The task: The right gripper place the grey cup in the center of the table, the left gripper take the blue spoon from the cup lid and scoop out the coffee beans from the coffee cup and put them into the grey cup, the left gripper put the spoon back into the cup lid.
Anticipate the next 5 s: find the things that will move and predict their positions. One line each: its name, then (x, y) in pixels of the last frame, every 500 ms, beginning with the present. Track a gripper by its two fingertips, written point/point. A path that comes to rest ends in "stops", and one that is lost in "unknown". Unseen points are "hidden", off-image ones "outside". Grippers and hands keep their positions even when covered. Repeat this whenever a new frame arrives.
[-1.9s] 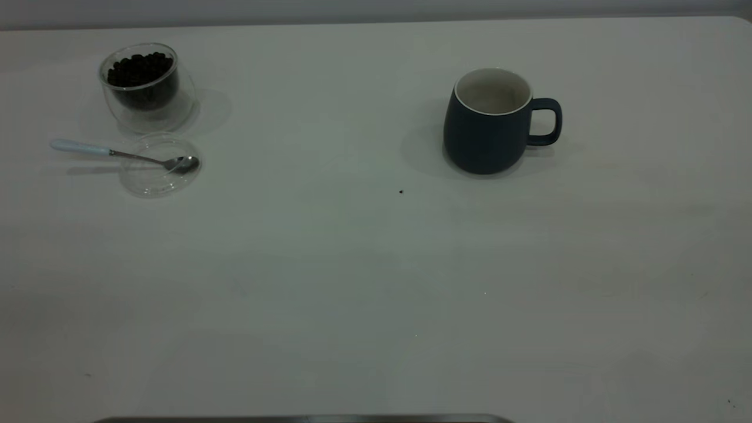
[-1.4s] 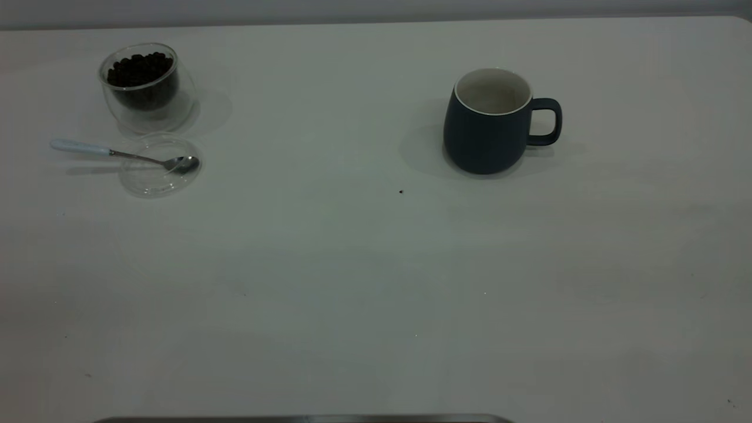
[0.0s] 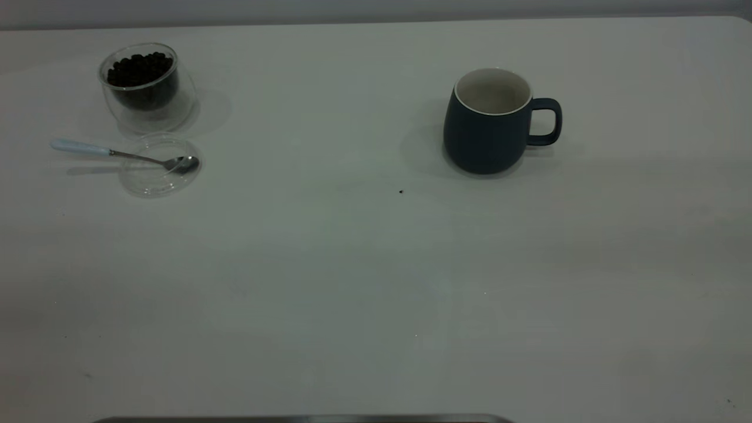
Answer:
dark grey mug: (495, 121) (495, 121) (495, 121) (495, 121) (496, 121) (499, 120) (501, 120) (501, 120) (489, 120) (464, 121) (434, 119)
robot's right gripper: outside outside (620, 24)/(651, 28) (543, 37)/(568, 34) (492, 85)/(515, 79) (494, 94)/(517, 88) (468, 98)/(491, 93) (441, 107)/(465, 103) (439, 109)/(464, 106) (410, 113)/(433, 110) (338, 80)/(363, 74)

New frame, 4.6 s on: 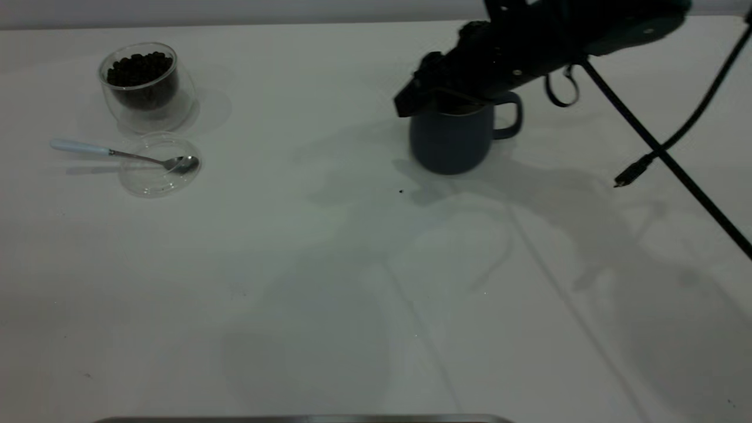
dark grey mug: (457, 121) (431, 119) (431, 119) (429, 120) (410, 124) (376, 128) (363, 128) stops
robot's right gripper: (394, 109)/(417, 105) (327, 87)/(351, 79) (382, 59)/(405, 51) (400, 106)/(422, 99) (373, 100)/(396, 92) (319, 100)/(340, 93) (300, 81)/(322, 74) outside outside outside outside

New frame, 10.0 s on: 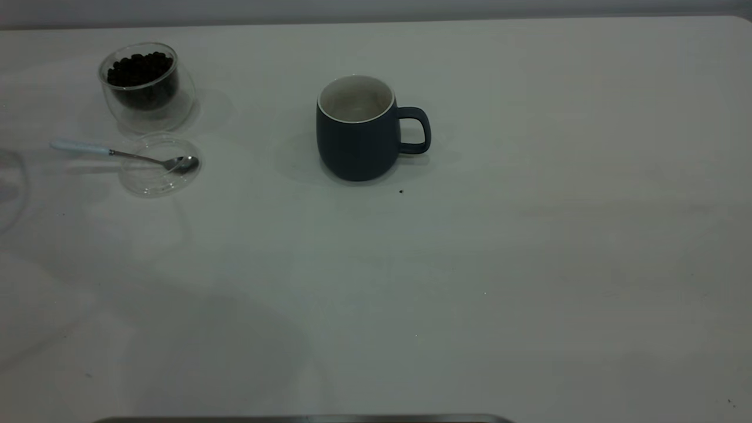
blue-handled spoon: (126, 155) (126, 155) (126, 155) (126, 155) (129, 155) (132, 154) (134, 154) (134, 154) (134, 151) (131, 144) (106, 117)
clear glass lid: (160, 166) (160, 166) (160, 166) (160, 166) (163, 163) (166, 160) (168, 159) (168, 159) (169, 158) (173, 157) (177, 161)
robot's left gripper: outside outside/(14, 73) (27, 105)/(47, 90) (58, 130)/(76, 117) (72, 154)/(89, 140) (84, 154)/(98, 139) (87, 153)/(100, 138) (88, 162)/(97, 150) (89, 160)/(96, 152) (89, 142)/(92, 137) (58, 130)/(59, 124)

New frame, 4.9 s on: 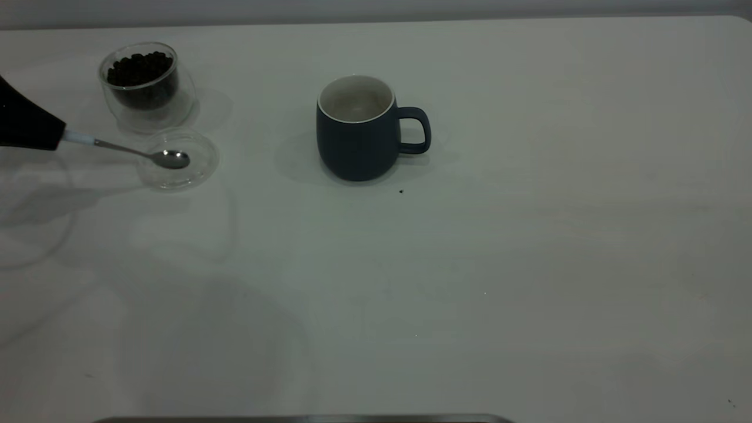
blue-handled spoon: (114, 146) (82, 26) (74, 15) (90, 58) (94, 66) (82, 63) (73, 57) (74, 46) (75, 41) (75, 48) (74, 54)
robot's left gripper: (63, 139)/(66, 134) (27, 17)/(28, 10) (22, 13)/(25, 6) (49, 54)/(52, 47) (55, 63)/(58, 56) (37, 60)/(39, 53) (27, 57)/(28, 49) (28, 41)/(28, 32) (28, 41)/(28, 32) (27, 55)/(28, 47) (27, 51)/(28, 43)

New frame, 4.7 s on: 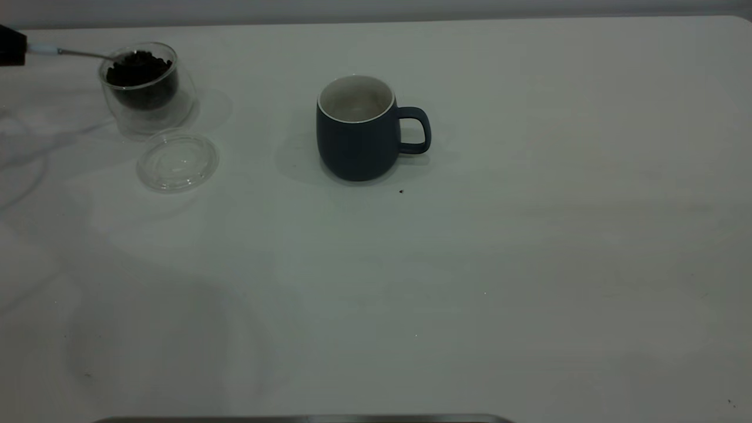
blue-handled spoon: (74, 53) (74, 55) (106, 47) (178, 47) (221, 44) (252, 39) (282, 39) (296, 51) (292, 69) (295, 70) (298, 62)
robot's left gripper: (27, 52)/(28, 43) (27, 55)/(28, 46) (51, 45)/(52, 36) (136, 42)/(138, 33) (190, 37)/(192, 29) (209, 34)/(212, 25) (245, 32)/(248, 23) (260, 37)/(262, 28) (252, 60)/(255, 52) (257, 56)/(258, 54) (260, 49)/(260, 51)

